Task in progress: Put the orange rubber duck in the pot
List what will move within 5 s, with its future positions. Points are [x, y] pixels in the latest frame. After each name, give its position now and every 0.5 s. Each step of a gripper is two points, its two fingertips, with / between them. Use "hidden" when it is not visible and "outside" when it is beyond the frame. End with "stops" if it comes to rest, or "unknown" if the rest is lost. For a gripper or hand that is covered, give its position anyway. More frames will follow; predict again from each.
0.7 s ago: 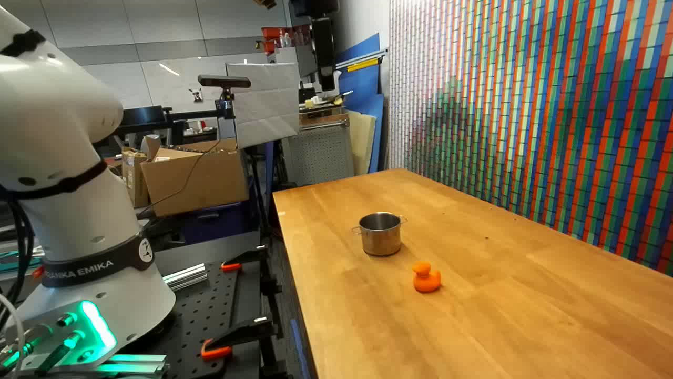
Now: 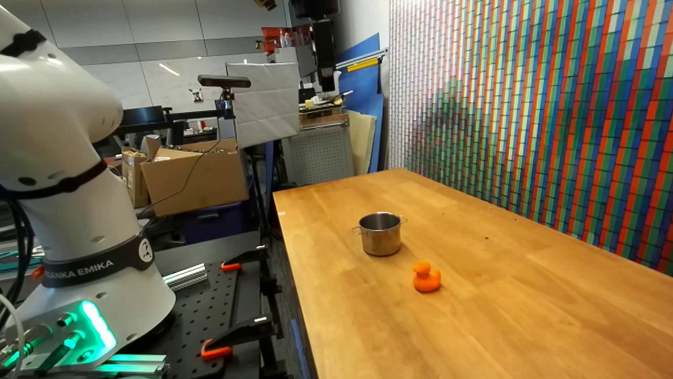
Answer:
orange rubber duck: [426, 278] [426, 278] [426, 278] [426, 278] [426, 278] [426, 278] [425, 275] [427, 242] [418, 220] [396, 222] [383, 224]
gripper: [330, 91]/[326, 86] [376, 87]/[365, 85] [421, 124]/[402, 118] [441, 185]/[417, 173] [448, 240]/[422, 221] [448, 284]/[422, 260] [431, 289]/[417, 273] [439, 274]/[431, 262] [417, 189]/[411, 181] [395, 182]/[391, 174] [395, 184]/[387, 170]

